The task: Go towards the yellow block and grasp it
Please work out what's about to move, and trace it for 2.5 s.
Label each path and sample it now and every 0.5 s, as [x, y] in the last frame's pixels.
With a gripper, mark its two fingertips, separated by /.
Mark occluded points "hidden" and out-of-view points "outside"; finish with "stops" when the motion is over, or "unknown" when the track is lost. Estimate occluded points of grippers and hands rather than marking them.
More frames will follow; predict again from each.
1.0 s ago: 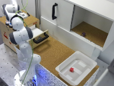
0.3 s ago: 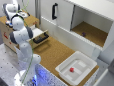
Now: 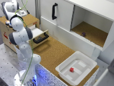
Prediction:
gripper: [16, 20]/[14, 21] [18, 19]/[12, 21] [20, 18]/[15, 21] [23, 18]/[19, 20] [24, 19]/[20, 21] [24, 20]/[20, 22]

